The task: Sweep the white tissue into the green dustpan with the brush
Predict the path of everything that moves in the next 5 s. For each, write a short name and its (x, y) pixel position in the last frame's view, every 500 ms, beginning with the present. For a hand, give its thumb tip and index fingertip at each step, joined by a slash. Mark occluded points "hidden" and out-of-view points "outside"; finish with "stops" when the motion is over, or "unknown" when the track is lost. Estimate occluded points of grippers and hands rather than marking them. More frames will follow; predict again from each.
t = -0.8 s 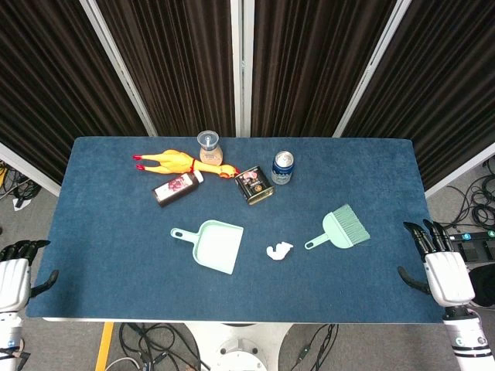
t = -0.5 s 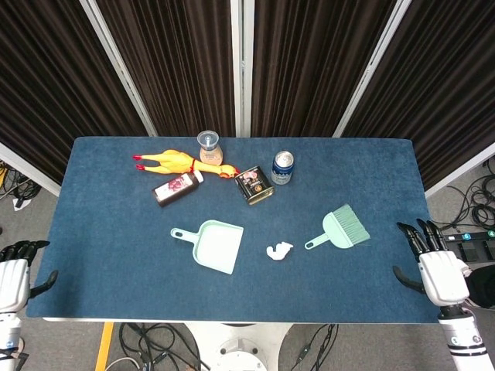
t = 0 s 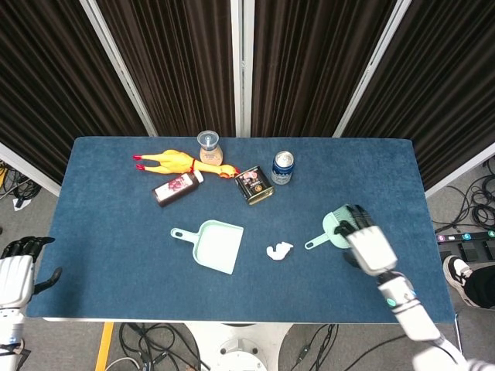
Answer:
green hand brush: (341, 229) (341, 229) (341, 229) (340, 228) (342, 224) (350, 215) (357, 211) (359, 214) (353, 220) (319, 240) (292, 249)
left robot hand: (60, 268)/(55, 240) (62, 268)/(56, 239) (64, 268)/(58, 239) (66, 265)/(62, 236) (84, 254)/(85, 225) (123, 242)/(131, 215) (158, 238)/(167, 218) (176, 240)/(183, 224) (179, 241)/(185, 226) (174, 248)/(180, 233) (179, 247)/(183, 232)
right robot hand: (344, 254)/(335, 229) (323, 248)/(316, 229) (311, 245)/(304, 230) (312, 245)/(304, 230) (316, 240)/(308, 225) (326, 230)/(316, 213) (334, 226)/(324, 206) (336, 228)/(327, 208) (333, 232)/(324, 213) (306, 248)/(298, 230) (279, 256)/(273, 239)

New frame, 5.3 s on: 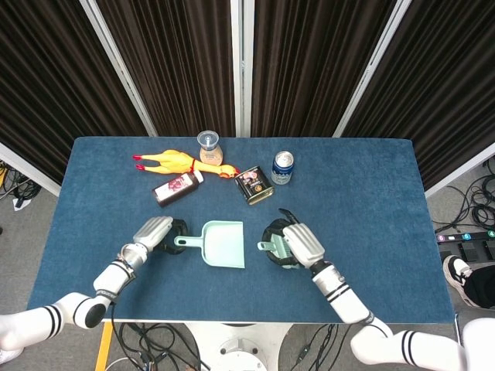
green dustpan: (217, 244) (222, 247) (233, 250) (235, 249) (241, 250) (233, 243) (240, 246) (246, 247) (247, 246) (246, 250) (245, 250)
green hand brush: (283, 250) (256, 245) (258, 248) (269, 250) (252, 247) (285, 233) (288, 233) (263, 237) (247, 239) (278, 227) (310, 229)
crumpled white tissue: hidden hidden hidden hidden hidden (258, 241) hidden hidden hidden (243, 252) (242, 250)
left robot hand: (183, 249)/(186, 233) (188, 251)/(189, 237) (198, 254)/(201, 239) (201, 253)/(204, 237) (207, 252)/(209, 235) (200, 248)/(202, 233) (207, 249)/(209, 233) (213, 249)/(215, 233) (214, 249)/(217, 232) (212, 245)/(216, 231) (200, 239)/(207, 219)
right robot hand: (269, 254)/(264, 238) (241, 250)/(237, 237) (244, 253)/(240, 239) (254, 255)/(251, 242) (238, 252)/(234, 239) (271, 239)/(267, 224) (273, 237)/(269, 223) (249, 241)/(246, 228) (234, 243)/(230, 230) (265, 233)/(259, 219) (297, 237)/(290, 220)

